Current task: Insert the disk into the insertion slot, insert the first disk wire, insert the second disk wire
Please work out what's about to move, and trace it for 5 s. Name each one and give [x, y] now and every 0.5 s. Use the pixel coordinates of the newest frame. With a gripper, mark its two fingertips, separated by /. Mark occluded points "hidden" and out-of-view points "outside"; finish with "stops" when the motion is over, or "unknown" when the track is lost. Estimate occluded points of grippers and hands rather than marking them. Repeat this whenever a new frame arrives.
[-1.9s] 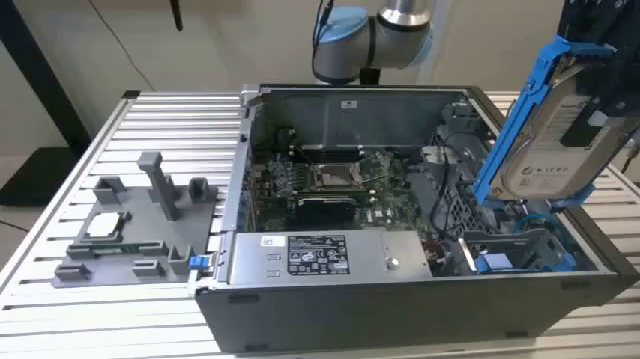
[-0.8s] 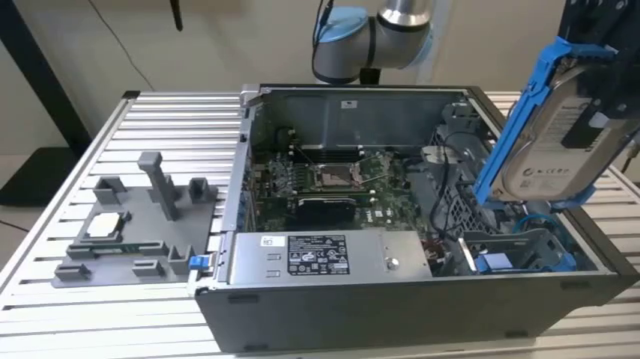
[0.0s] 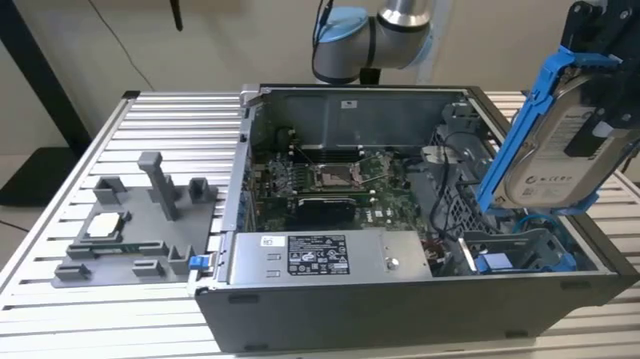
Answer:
hard disk in blue caddy: [567, 137] [568, 141] [568, 146] [569, 151] [569, 156] [567, 161] [565, 166] [561, 171] [558, 174] [557, 178] [556, 181]
gripper: [567, 142]/[567, 142] [569, 147]/[569, 147] [571, 152]/[571, 152] [571, 157]/[571, 157] [570, 162]/[570, 162] [568, 167]/[568, 167] [565, 172]/[565, 172] [562, 176]/[562, 176] [559, 178]/[559, 178] [561, 181]/[561, 181] [559, 185]/[559, 185]

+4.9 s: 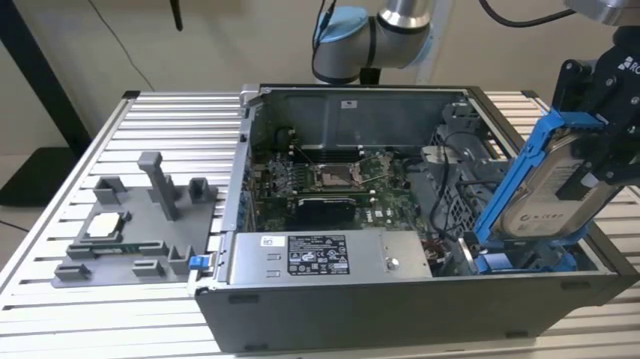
hard disk in blue caddy: [556, 181] [554, 184] [551, 186] [549, 188] [547, 190] [545, 193] [543, 197] [540, 200] [538, 202] [536, 204] [534, 206]
gripper: [560, 184]/[560, 184] [558, 188]/[558, 188] [553, 188]/[553, 188] [551, 188]/[551, 188] [550, 191]/[550, 191] [547, 194]/[547, 194] [544, 197]/[544, 197] [542, 200]/[542, 200] [539, 201]/[539, 201] [535, 202]/[535, 202] [532, 202]/[532, 202]

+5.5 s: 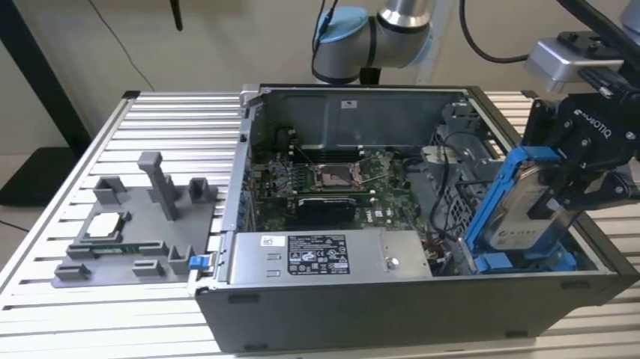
hard disk in blue caddy: [532, 207] [531, 209] [524, 222] [506, 259] [499, 273] stops
gripper: [531, 205]/[531, 205] [531, 206]/[531, 206] [518, 172]/[561, 233] [520, 169]/[564, 230] [525, 161]/[571, 221] [524, 155]/[570, 216] [521, 154]/[566, 216] [516, 147]/[556, 209] [511, 151]/[549, 213] [505, 147]/[539, 209] [501, 149]/[534, 212]

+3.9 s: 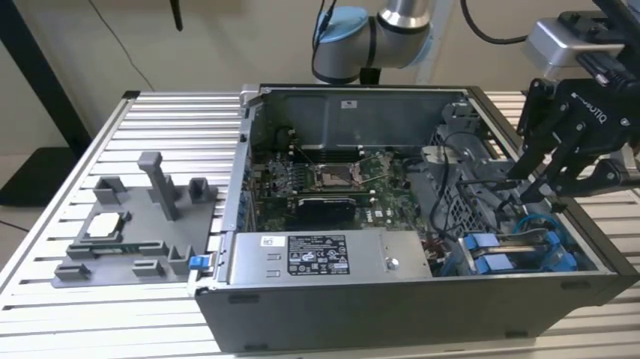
gripper: [512, 150]/[550, 212] [507, 147]/[541, 209] [502, 149]/[535, 212] [499, 146]/[530, 209] [499, 147]/[529, 210] [498, 149]/[529, 212] [497, 149]/[527, 212] [496, 146]/[525, 209] stops

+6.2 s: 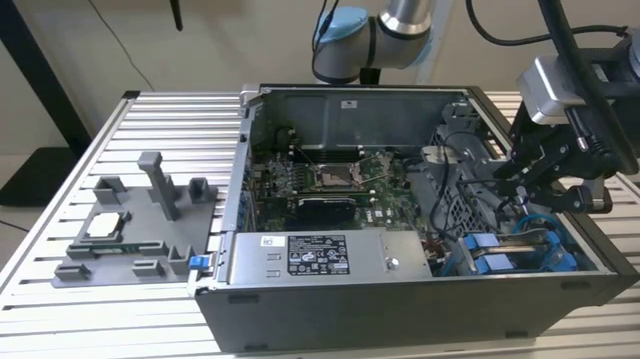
gripper: [501, 145]/[524, 214] [500, 144]/[522, 213] [500, 144]/[523, 213] [502, 144]/[524, 213] [502, 144]/[525, 214] [504, 147]/[526, 217] [503, 147]/[526, 217] [502, 147]/[525, 218] [501, 147]/[523, 217] [504, 184]/[504, 184] [504, 184]/[504, 184]

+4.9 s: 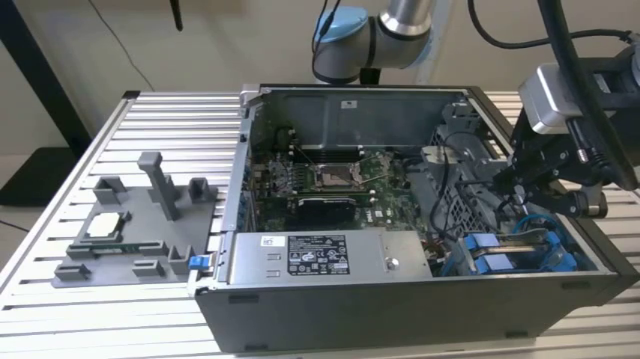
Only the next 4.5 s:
black disk wire: [487, 183] [487, 188] [488, 191] [492, 194] [495, 196] [498, 199] [501, 201] stops
gripper: [504, 184]/[504, 184] [505, 190]/[505, 190] [510, 198]/[510, 198] [517, 208]/[517, 208] [524, 214]/[524, 214] [531, 219]/[531, 219] [536, 221]/[536, 221] [538, 224]/[538, 224] stops

